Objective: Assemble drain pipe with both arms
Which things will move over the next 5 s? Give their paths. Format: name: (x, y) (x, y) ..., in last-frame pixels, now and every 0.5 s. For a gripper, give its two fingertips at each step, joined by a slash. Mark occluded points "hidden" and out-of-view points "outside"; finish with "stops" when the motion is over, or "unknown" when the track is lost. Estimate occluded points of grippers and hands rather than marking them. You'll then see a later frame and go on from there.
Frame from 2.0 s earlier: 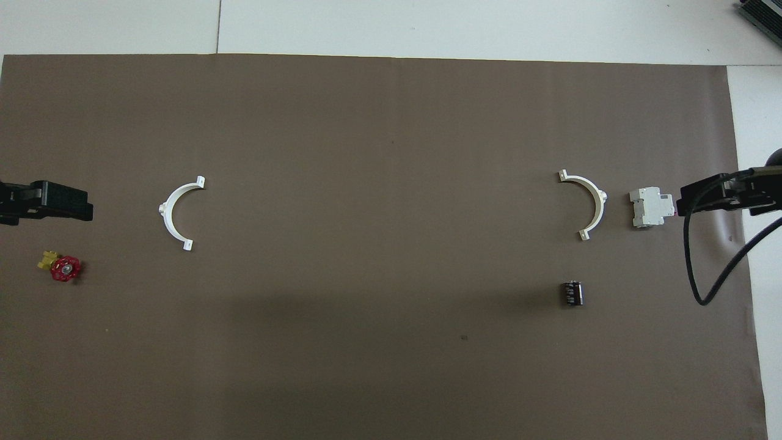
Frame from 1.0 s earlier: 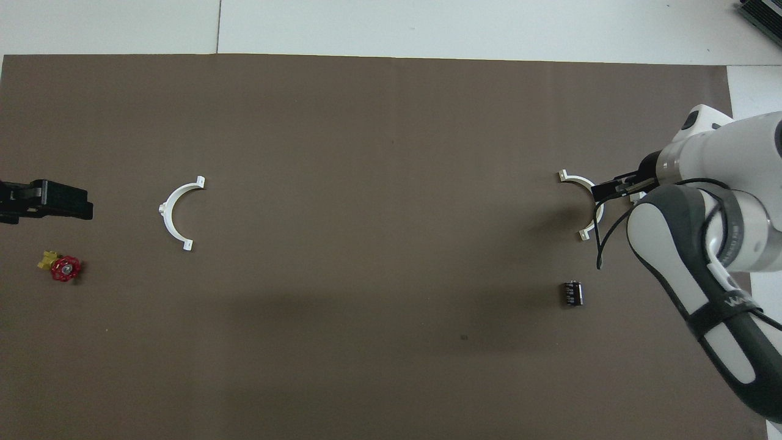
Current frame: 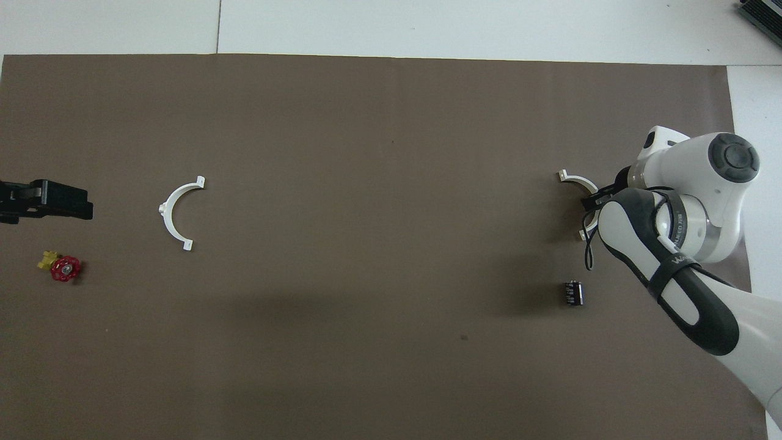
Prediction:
white half-ring pipe clamp: (585, 204) (576, 200) (508, 190) (428, 214) (402, 224) (394, 230) stops
robot's left gripper: (85, 210)/(14, 215) (82, 209)/(12, 215) (82, 210)/(12, 215) (81, 210)/(11, 216) (81, 210)/(11, 216) (81, 210)/(11, 216) (81, 210)/(11, 216) (81, 211)/(11, 216) (99, 202)/(35, 208) (128, 208)/(72, 215) (157, 200)/(109, 206)
robot's right gripper: (614, 189)/(587, 202) (597, 187)/(589, 190) (523, 186)/(514, 187) (445, 212)/(436, 213) (418, 223)/(408, 224) (410, 227)/(401, 227) (411, 227)/(402, 228) (416, 228)/(389, 231) (530, 186)/(480, 182) (653, 188)/(598, 179) (748, 204)/(680, 198)

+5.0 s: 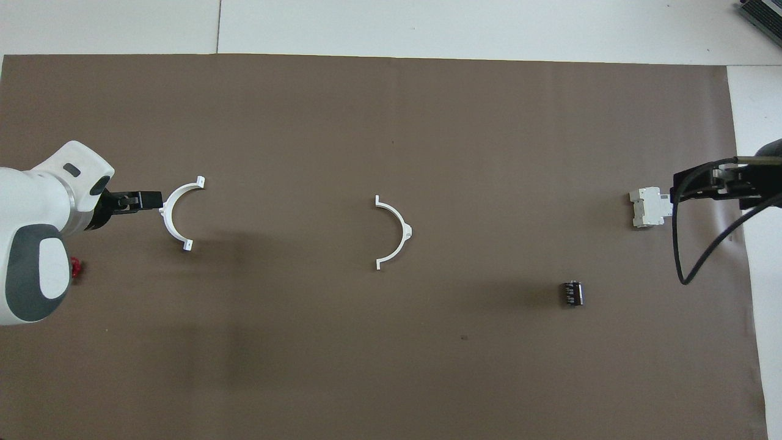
white half-ring pipe clamp: (181, 213) (181, 213) (181, 213) (181, 213) (183, 209) (195, 202) (239, 205) (294, 212) (345, 220) (352, 230) (359, 234)
robot's left gripper: (156, 200)/(107, 206) (174, 206)/(129, 212) (181, 203)/(139, 209) (184, 205)/(142, 212) (179, 205)/(153, 210) (183, 204)/(174, 206) (226, 202)/(216, 204) (300, 215)/(291, 216) (337, 221)/(328, 222) (344, 228)/(334, 228) (348, 232)/(339, 233)
robot's right gripper: (745, 202)/(678, 197) (744, 213)/(677, 211) (758, 210)/(689, 211) stops

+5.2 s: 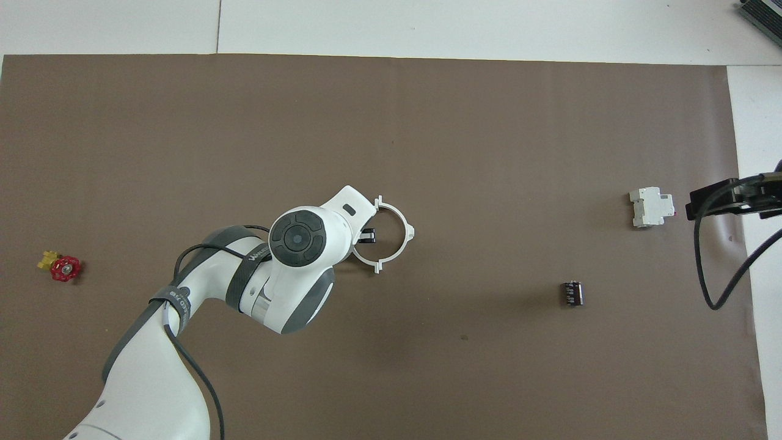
robot's left gripper: (353, 235)/(344, 235) (354, 235)/(345, 236) (355, 234)/(346, 235) (354, 233)/(345, 234) (354, 233)/(345, 234) (355, 233)/(344, 234) (366, 232)/(327, 236) (364, 231)/(323, 236) (315, 209)/(269, 219) (186, 197)/(131, 202) (102, 218)/(42, 222)

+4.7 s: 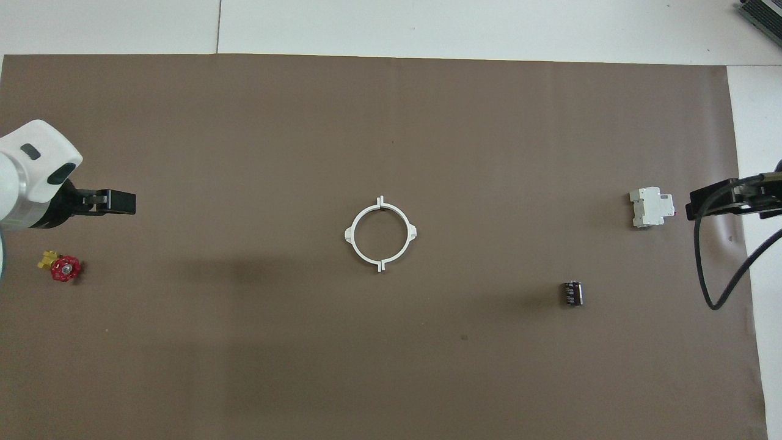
robot's left gripper: (131, 205)/(74, 207) (77, 229)/(13, 235) (39, 241)/outside (75, 229)/(12, 232) (125, 219)/(58, 215) (94, 212)/(25, 217) (69, 205)/outside (69, 205)/outside (74, 203)/(1, 207) (72, 203)/outside (84, 193)/(11, 195)

